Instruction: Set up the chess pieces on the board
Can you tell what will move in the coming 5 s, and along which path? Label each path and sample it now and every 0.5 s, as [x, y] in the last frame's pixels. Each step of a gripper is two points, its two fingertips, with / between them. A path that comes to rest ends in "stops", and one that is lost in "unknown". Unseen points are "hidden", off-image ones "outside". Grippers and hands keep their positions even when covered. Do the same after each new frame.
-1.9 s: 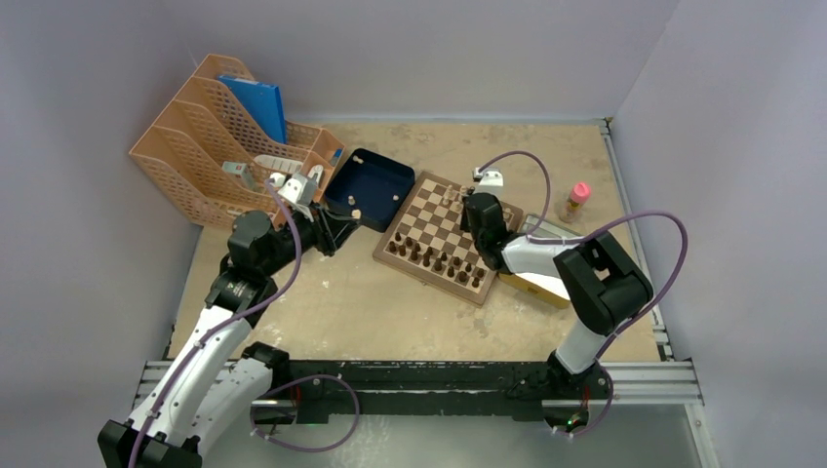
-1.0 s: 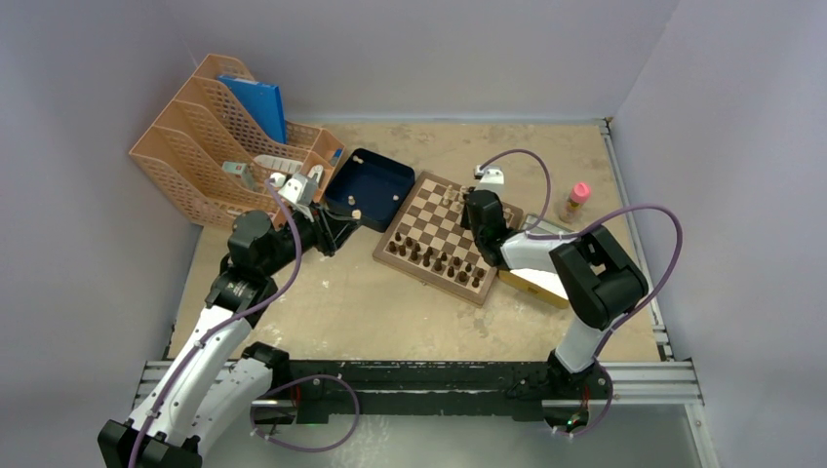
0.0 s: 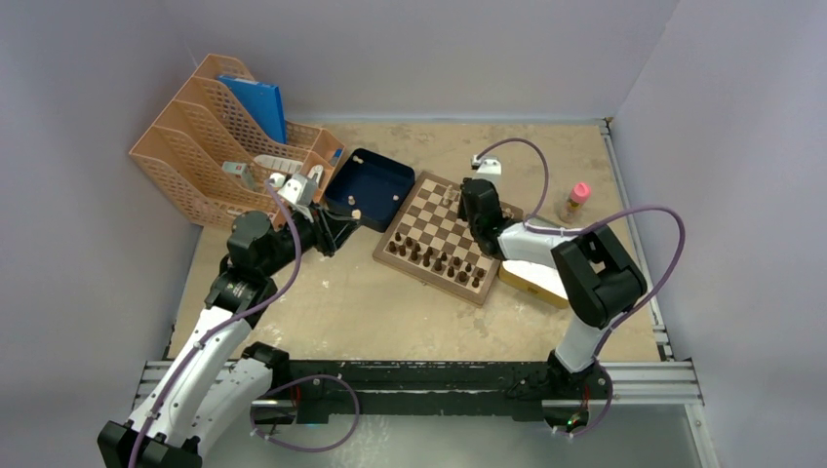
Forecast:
tall light wooden chess piece: [355, 215] [371, 234] [381, 243] [384, 240] [384, 239] [384, 238] [382, 238] [390, 211] hidden hidden hidden
robot's left gripper: [355, 216]/[359, 219] [375, 236]/[377, 242] [382, 241]/[383, 248] [383, 239]/[384, 245] [385, 238]/[386, 244] [385, 237]/[386, 243] [385, 238]/[386, 244] [377, 228]/[383, 247] [357, 229]/[377, 257] [335, 229]/[366, 246] [335, 229]/[366, 246]
robot's right gripper: [464, 199]/[472, 199] [441, 173]/[453, 171] [406, 213]/[415, 200] [393, 238]/[400, 224] [386, 242]/[392, 232] [384, 241]/[388, 233] [382, 239]/[383, 234] [384, 220]/[384, 220] [418, 168]/[418, 168] [436, 174]/[437, 174] [441, 176]/[442, 176]

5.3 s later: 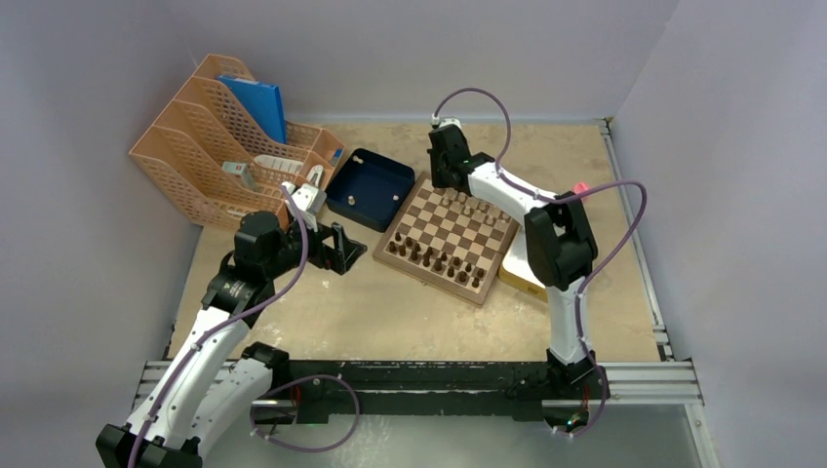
robot's left gripper: [335, 229]/[366, 246] [335, 229]/[366, 246] [335, 229]/[365, 245] [335, 229]/[365, 245] [333, 229]/[364, 244] [323, 232]/[357, 244] [311, 227]/[346, 239] stops
robot's right gripper: [440, 179]/[441, 179] [440, 184]/[442, 184] [438, 182]/[440, 182] [438, 183]/[442, 182] [434, 177]/[444, 175] [420, 158]/[432, 157] [368, 160]/[379, 160] [362, 168]/[373, 169] [357, 164]/[367, 166] stops

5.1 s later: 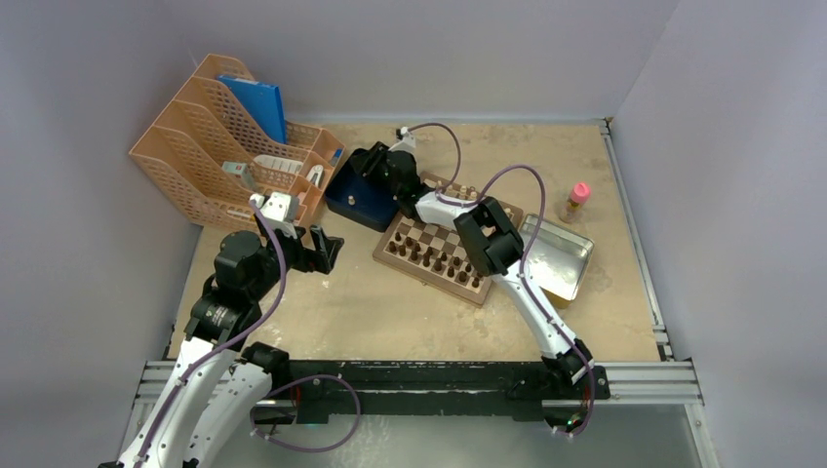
robot's left gripper: [307, 228]/[342, 238] [307, 228]/[342, 238] [309, 228]/[344, 238] [311, 232]/[344, 240] [313, 233]/[343, 238] [314, 229]/[343, 232] [313, 225]/[342, 226] [317, 203]/[345, 203] [332, 161]/[353, 167] [353, 150]/[364, 163] [362, 147]/[369, 157]
robot's right gripper: [352, 160]/[362, 164] [352, 161]/[362, 165] [353, 161]/[362, 165] [358, 166]/[368, 168] [372, 165]/[382, 163] [384, 183]/[393, 181] [385, 187]/[394, 185] [388, 186]/[397, 184] [421, 189]/[435, 186] [464, 178]/[477, 176] [473, 174]/[486, 173]

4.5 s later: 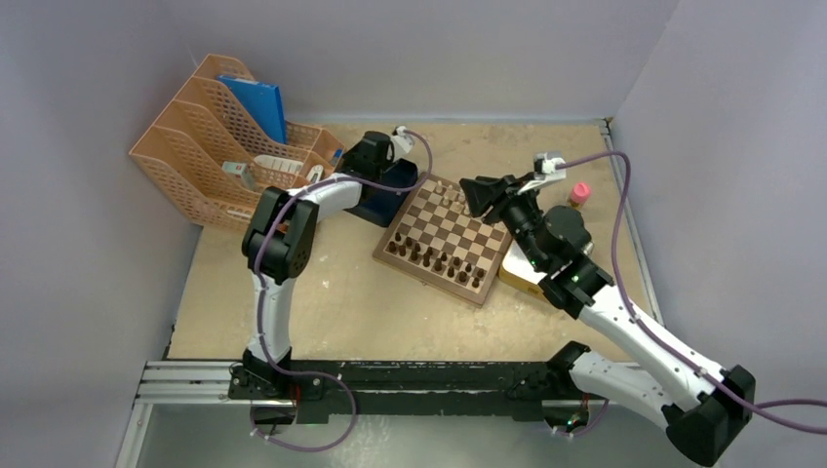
robot's left gripper: [352, 151]/[364, 164] [362, 146]/[369, 157] [363, 148]/[370, 160] [360, 146]/[366, 157] [359, 157]/[361, 160] [361, 146]/[364, 148] [389, 154]/[393, 156] [427, 178]/[430, 179] [437, 188]/[440, 190] stops
robot's right gripper: [462, 178]/[475, 176] [473, 174]/[486, 173] [473, 176]/[487, 175] [481, 175]/[495, 174] [480, 175]/[494, 174] [466, 181]/[479, 179] stops

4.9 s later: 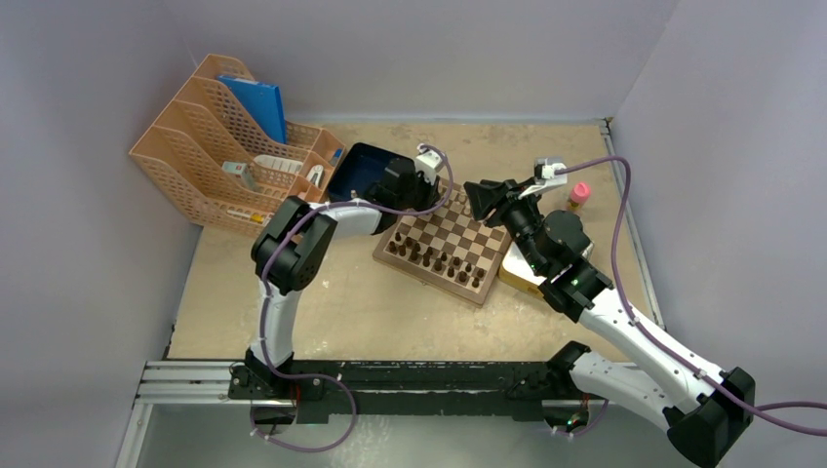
robot's left gripper: [436, 194]/[439, 196] [436, 192]/[439, 194] [432, 193]/[439, 198] [431, 195]/[439, 200] [430, 181]/[441, 189] [403, 173]/[428, 185] [359, 181]/[385, 187] [346, 161]/[370, 165] [345, 177]/[365, 179] [351, 185]/[362, 187] [347, 186]/[357, 188]
robot's right gripper: [467, 182]/[480, 180] [467, 181]/[481, 179] [467, 181]/[481, 179] [467, 181]/[481, 179] [464, 183]/[478, 181] [455, 190]/[489, 187] [463, 203]/[499, 206] [452, 209]/[480, 209] [457, 199]/[487, 202] [454, 198]/[485, 197] [454, 195]/[486, 193]

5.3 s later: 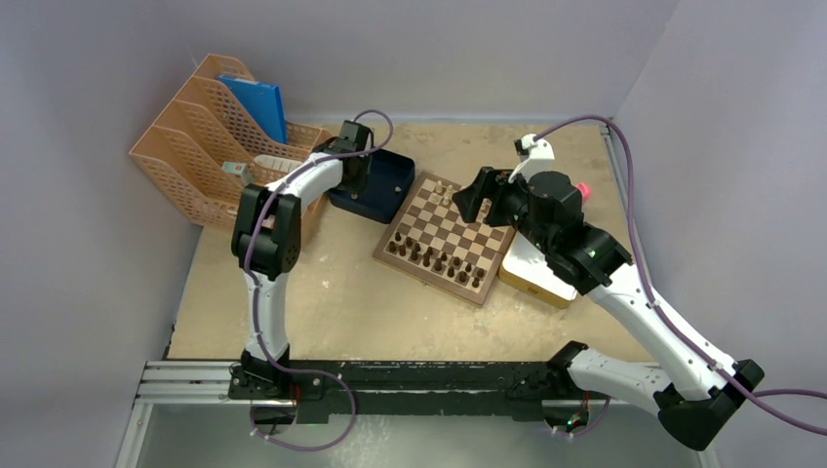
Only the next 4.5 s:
light wooden pawn: [354, 194] [354, 194] [357, 189] hidden hidden hidden hidden hidden [425, 193] [425, 193]
robot's left gripper: [348, 188]/[358, 190] [354, 190]/[357, 191] [355, 186]/[358, 187] [387, 161]/[390, 162] [419, 175]/[422, 176] [422, 186]/[424, 188] [423, 188]/[426, 189] [422, 190]/[427, 193] [421, 185]/[432, 190] [402, 165]/[415, 165]
robot's right gripper: [456, 194]/[487, 192] [458, 192]/[490, 190] [465, 190]/[498, 188] [476, 188]/[509, 187] [487, 185]/[521, 186] [491, 184]/[526, 186] [496, 180]/[533, 181] [497, 179]/[534, 181] [498, 178]/[536, 180] [494, 172]/[532, 175]

